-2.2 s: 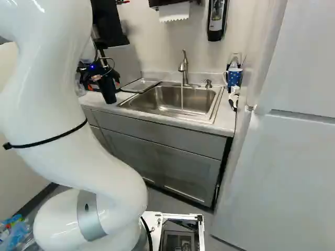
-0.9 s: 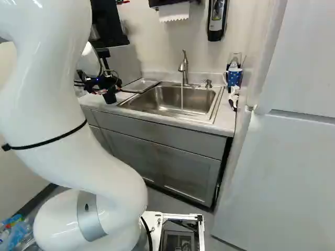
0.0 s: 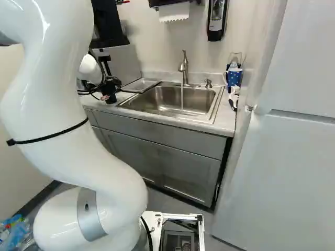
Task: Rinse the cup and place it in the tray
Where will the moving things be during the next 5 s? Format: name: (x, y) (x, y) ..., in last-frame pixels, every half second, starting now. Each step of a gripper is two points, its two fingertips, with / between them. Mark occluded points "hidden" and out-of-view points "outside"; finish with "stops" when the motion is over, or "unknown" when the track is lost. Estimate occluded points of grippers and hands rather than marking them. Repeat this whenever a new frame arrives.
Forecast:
dark blue cup: (108, 90) (108, 90) (108, 90) (108, 90) (109, 89) (112, 87) (115, 84) (120, 80) (128, 77) (136, 77) (143, 79)
black robot gripper: (95, 86)/(120, 83) (96, 86)/(120, 84) (96, 87)/(120, 84) (96, 87)/(119, 85) (98, 86)/(120, 84) (102, 83)/(121, 81) (106, 81)/(123, 79) (112, 77)/(127, 75) (120, 74)/(135, 72) (129, 73)/(142, 72) (137, 76)/(150, 74)

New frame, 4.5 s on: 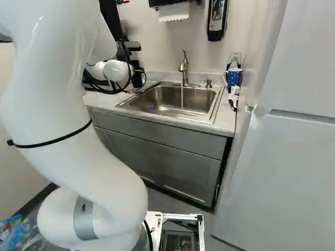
dark blue cup: (136, 77) (143, 79) (151, 82) (158, 83) (165, 86) (167, 93) (172, 97) (178, 99) (181, 99) stops
black robot gripper: (129, 73)/(142, 72) (137, 76)/(150, 74) (144, 77)/(158, 76) (152, 79)/(165, 77) (159, 82)/(172, 81) (161, 87)/(174, 87) (165, 93)/(178, 92) (172, 95)/(185, 95) (175, 94)/(188, 94) stops

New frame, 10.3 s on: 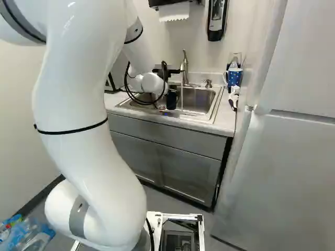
dark blue cup: (172, 99) (166, 94) (160, 89) (157, 85) (156, 82) (155, 82) (154, 82) (153, 80) (152, 78) (152, 76) (152, 74)
black robot gripper: (165, 94)/(178, 94) (160, 90)/(173, 89) (154, 85)/(167, 84) (150, 80)/(164, 79) (150, 77)/(163, 77) (150, 76)/(163, 79) (151, 74)/(162, 81) (151, 72)/(160, 82) (152, 71)/(158, 82) (154, 69)/(157, 81) (157, 68)/(155, 80)

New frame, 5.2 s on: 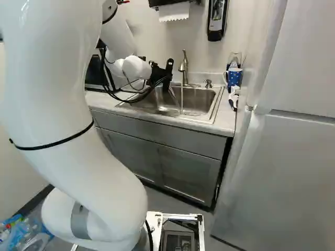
dark blue cup: (152, 73) (152, 72) (153, 72) (152, 72) (152, 74) (152, 77) (152, 79) (153, 81) (154, 82) stops
black robot gripper: (158, 67)/(154, 80) (158, 67)/(154, 80) (159, 67)/(154, 79) (158, 67)/(154, 80) (155, 68)/(156, 81) (153, 70)/(157, 82) (152, 72)/(159, 82) (151, 73)/(161, 81) (150, 75)/(162, 80) (150, 76)/(163, 78) (150, 78)/(163, 76)

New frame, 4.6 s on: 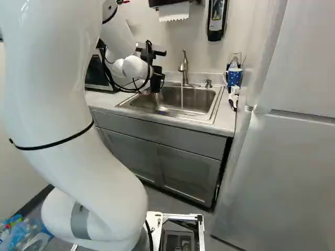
dark blue cup: (155, 82) (157, 82) (153, 77) (147, 72) (142, 72) (138, 73) (137, 76) (138, 79) stops
black robot gripper: (150, 76)/(163, 77) (150, 78)/(163, 76) (147, 73)/(160, 71) (140, 67)/(154, 65) (136, 68)/(149, 66) (131, 68)/(144, 66) (130, 72)/(143, 70) (131, 76)/(144, 74) (128, 76)/(147, 73) (126, 73)/(147, 70) (125, 67)/(146, 65)

